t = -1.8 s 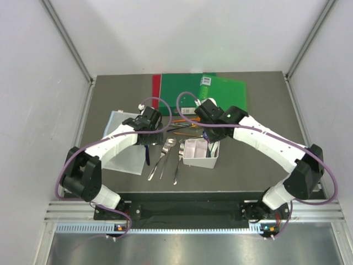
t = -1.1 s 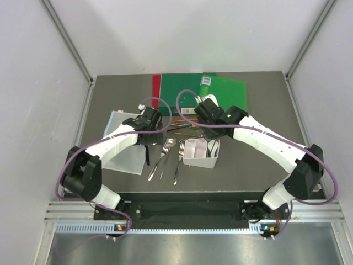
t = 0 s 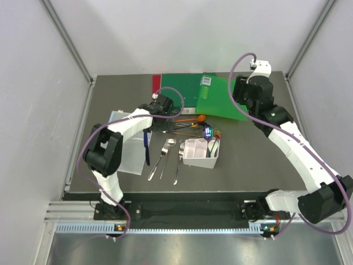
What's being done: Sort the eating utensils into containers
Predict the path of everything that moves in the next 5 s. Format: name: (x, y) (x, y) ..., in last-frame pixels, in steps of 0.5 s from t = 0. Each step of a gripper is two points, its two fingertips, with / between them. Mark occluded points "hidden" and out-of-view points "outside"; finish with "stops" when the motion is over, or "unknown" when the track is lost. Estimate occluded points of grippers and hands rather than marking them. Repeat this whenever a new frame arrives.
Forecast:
silver spoon: (168, 155) (168, 157) (168, 158) (168, 158) (168, 158) (168, 158) (169, 158) (166, 158) (163, 155) (166, 137) (180, 122)
silver fork: (159, 161) (159, 161) (159, 161) (158, 162) (158, 162) (158, 162) (158, 162) (156, 163) (153, 165) stops
robot's left gripper: (151, 132)/(168, 132) (155, 135)/(172, 137) (161, 130)/(177, 133) (162, 148)/(176, 152) (165, 154)/(175, 157) (166, 156)/(175, 158) (171, 153)/(174, 154) (169, 155)/(169, 155) (165, 145)/(165, 145) (165, 138)/(165, 138) (178, 114)/(178, 114)
robot's right gripper: (235, 89)/(249, 91) (246, 101)/(259, 103) (245, 104)/(258, 107) (243, 109)/(256, 111) (244, 111)/(257, 113) (247, 112)/(260, 115) (248, 113)/(261, 116) (247, 114)/(260, 117) (247, 114)/(259, 117) (247, 116)/(259, 119) (246, 119)/(258, 122)

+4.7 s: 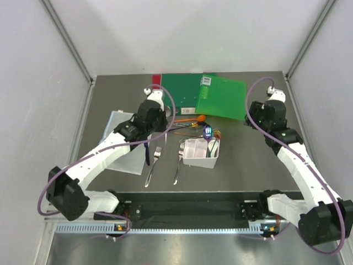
silver spoon: (167, 123) (192, 121) (205, 122) (211, 127) (211, 132) (210, 135) (210, 139) stops
robot's left gripper: (167, 121)/(167, 121) (193, 116)/(193, 116) (208, 119)/(208, 119) (216, 126)/(216, 126) (212, 132)/(212, 132) (212, 132)/(212, 132) (209, 138)/(213, 139) (205, 132)/(213, 135) (175, 123)/(185, 125) (173, 142)/(183, 143) (182, 152)/(189, 153)
robot's right gripper: (247, 116)/(259, 119) (246, 120)/(258, 123) (246, 121)/(258, 124) (245, 123)/(257, 126) (245, 123)/(256, 126) (244, 123)/(256, 126) (244, 123)/(256, 126) (244, 123)/(256, 126) (244, 125)/(256, 128) (235, 137)/(246, 140) (233, 139)/(244, 143)

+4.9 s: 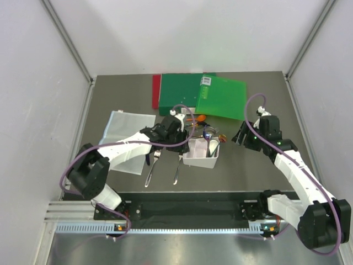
white divided caddy: (201, 152) (206, 152) (209, 153) (210, 149) (211, 144) (212, 142) (213, 140) stops
silver spoon: (210, 139) (212, 139) (215, 140) (217, 136) (219, 132) (220, 130) (221, 128) stops
iridescent blue spoon: (208, 141) (211, 138) (216, 138) (218, 134) (219, 130) (220, 128) (221, 126) stops
copper spoon with dark handle: (218, 145) (214, 143) (215, 143) (217, 139) (218, 135) (219, 132) (221, 130) stops
white spoon: (213, 147) (216, 147) (220, 148) (221, 144) (223, 139) (224, 137) (225, 135) stops
robot's left gripper: (180, 149)/(189, 150) (186, 154)/(186, 154) (197, 152)/(197, 152) (193, 148)/(193, 148) (196, 140)/(196, 140) (197, 137)/(200, 138) (193, 125)/(201, 126) (165, 116)/(174, 118) (169, 124)/(179, 129) (176, 124)/(185, 131) (179, 123)/(186, 129)
robot's right gripper: (233, 140)/(245, 143) (228, 143)/(237, 147) (227, 141)/(235, 145) (228, 139)/(237, 143) (231, 138)/(241, 142) (234, 137)/(244, 141) (235, 138)/(245, 142) (238, 133)/(249, 137) (239, 130)/(250, 135) (242, 130)/(253, 135) (242, 129)/(253, 135)

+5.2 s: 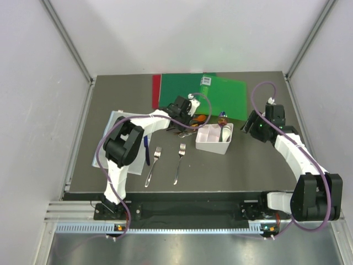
dark purple spoon: (188, 126) (187, 127) (185, 129) (183, 132) (183, 138) stops
robot's left gripper: (181, 125)/(185, 128) (184, 128)/(184, 128) (184, 129)/(184, 129) (180, 135)/(180, 135) (180, 142)/(181, 143) (179, 141)/(183, 144) (182, 131)/(186, 134) (185, 133)/(189, 136) (186, 134)/(189, 136) (188, 136)/(188, 136) (185, 137)/(185, 137)
robot's right gripper: (242, 130)/(253, 135) (241, 133)/(251, 138) (240, 135)/(250, 140) (240, 136)/(250, 141) (240, 136)/(250, 142) (242, 137)/(252, 143) stops

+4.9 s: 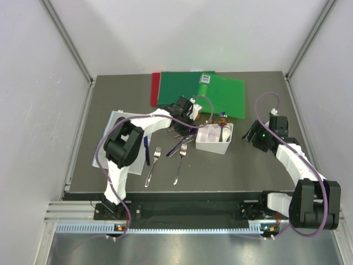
dark purple spoon: (183, 140) (175, 136) (181, 125) (200, 116) (216, 111) (224, 117) (227, 117) (229, 121) (232, 130) stops
robot's left gripper: (187, 136)/(187, 136) (180, 130)/(180, 130) (179, 121)/(179, 121) (203, 111)/(203, 111) (221, 105)/(221, 105) (228, 114)/(228, 114) (229, 110)/(229, 110) (230, 111)/(230, 111) (227, 113)/(231, 114) (225, 107)/(233, 111) (193, 97)/(204, 99)

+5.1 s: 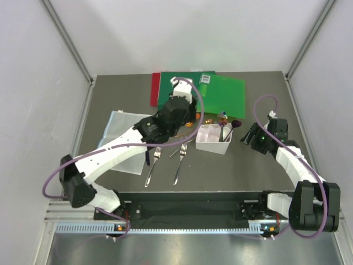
silver fork: (180, 163) (180, 163) (180, 163) (181, 163) (179, 164) (175, 165) (175, 163) (183, 144) (201, 125) (212, 113) (216, 119)
robot's left gripper: (185, 105)/(196, 107) (172, 149)/(181, 152) (176, 158)/(184, 161) (178, 160)/(184, 162) (182, 163)/(182, 163) (175, 166)/(175, 166) (176, 160)/(176, 160) (184, 137)/(184, 137) (203, 118)/(203, 118) (212, 108)/(212, 108) (215, 117)/(215, 117)

